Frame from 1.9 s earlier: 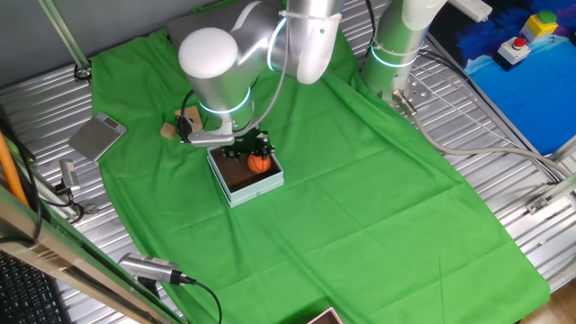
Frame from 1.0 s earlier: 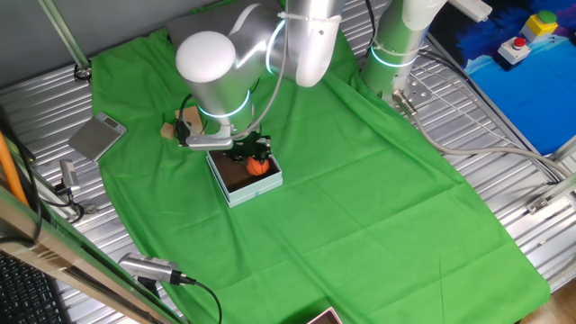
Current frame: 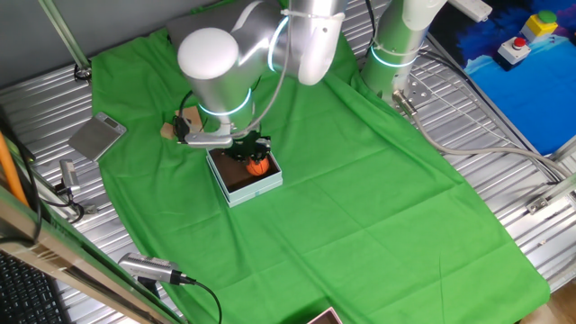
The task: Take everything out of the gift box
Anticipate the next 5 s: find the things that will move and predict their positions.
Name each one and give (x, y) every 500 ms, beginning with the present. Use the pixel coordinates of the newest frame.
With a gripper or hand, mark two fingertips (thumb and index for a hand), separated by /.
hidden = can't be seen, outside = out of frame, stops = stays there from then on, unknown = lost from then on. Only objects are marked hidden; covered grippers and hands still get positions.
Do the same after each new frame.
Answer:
orange toy basketball: (257, 164) (259, 164) (259, 164) (259, 164) (259, 164) (259, 164) (260, 162) (260, 162) (260, 162) (259, 158) (257, 150)
gripper: (253, 161)/(251, 161) (258, 161)/(240, 158) (254, 158)/(236, 150) (251, 161)/(236, 150) (252, 171)/(240, 158) (257, 171)/(244, 158) (261, 171)/(247, 159) (261, 170)/(247, 159) (260, 169)/(249, 160) (261, 165)/(249, 156) (257, 156)/(245, 148)

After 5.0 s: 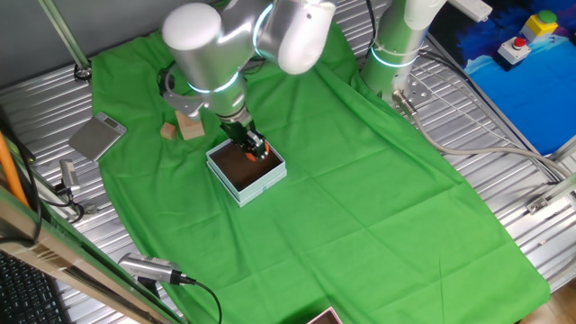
orange toy basketball: (257, 150) (248, 139) (229, 126) (213, 119) (209, 118) (209, 118) (209, 118) (208, 119) (205, 125) (203, 131) (202, 136)
gripper: (257, 156)/(245, 148) (251, 144)/(237, 137) (238, 129)/(223, 125) (216, 122)/(200, 120) (216, 120)/(200, 119) (216, 120)/(199, 120) (216, 120)/(200, 120) (215, 121)/(199, 121) (211, 128)/(195, 128) (209, 136)/(193, 136) (209, 140)/(194, 141)

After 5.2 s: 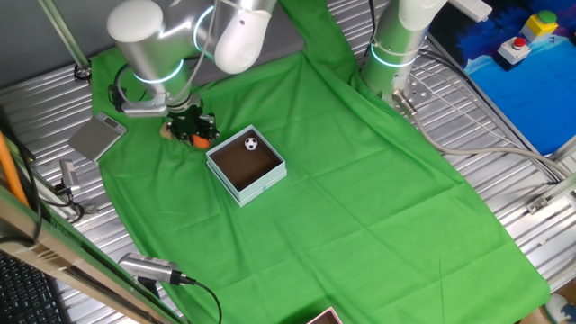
switch box with red button: (512, 53) (512, 53) (512, 53) (514, 55) (524, 61) (528, 63) (532, 66) (532, 66) (531, 66) hidden hidden
yellow box with green button: (538, 28) (538, 28) (538, 28) (538, 28) (541, 31) (559, 50) (565, 53) stops
human hand on the left: outside outside (544, 50)/(528, 55) (534, 48)/(516, 52) (544, 55)/(525, 58) (547, 56)/(530, 60) (553, 58)/(538, 62) outside (548, 42)/(534, 47) outside outside
human hand on the right: outside outside outside outside (548, 43)/(544, 26) (563, 50)/(565, 34) outside outside outside outside outside
gripper: (209, 142)/(193, 142) (209, 142)/(194, 142) (214, 139)/(187, 141) (217, 131)/(190, 132) (224, 132)/(202, 132) (240, 128)/(223, 128) (247, 140)/(234, 140) (249, 144)/(241, 143) (252, 143)/(244, 142) (251, 144)/(244, 144) (247, 147)/(240, 147)

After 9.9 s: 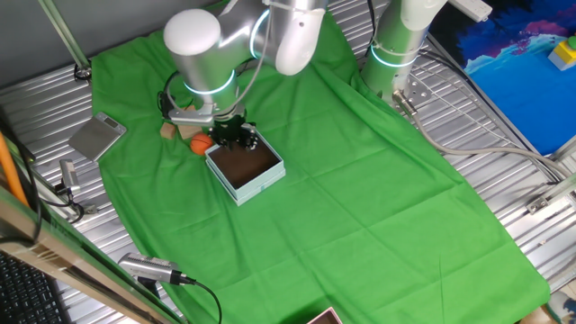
gripper: (246, 148)/(232, 147) (248, 146)/(234, 145) (252, 145)/(239, 143) (253, 146)/(239, 144) (249, 146)/(243, 145) (248, 144)/(248, 144) (245, 144)/(245, 144) (248, 143)/(240, 142) (254, 141)/(233, 138) stops

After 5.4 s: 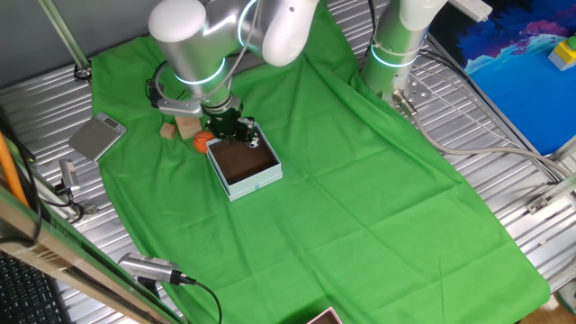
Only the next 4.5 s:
yellow box with green button: (565, 54) (565, 54) (565, 54) (565, 54) (565, 54) (565, 54) (565, 54) (571, 72) (571, 81) (571, 90)
grey box with green button: hidden hidden hidden (552, 76) (549, 69) (544, 70) (543, 71) (543, 71) (552, 62) (562, 54)

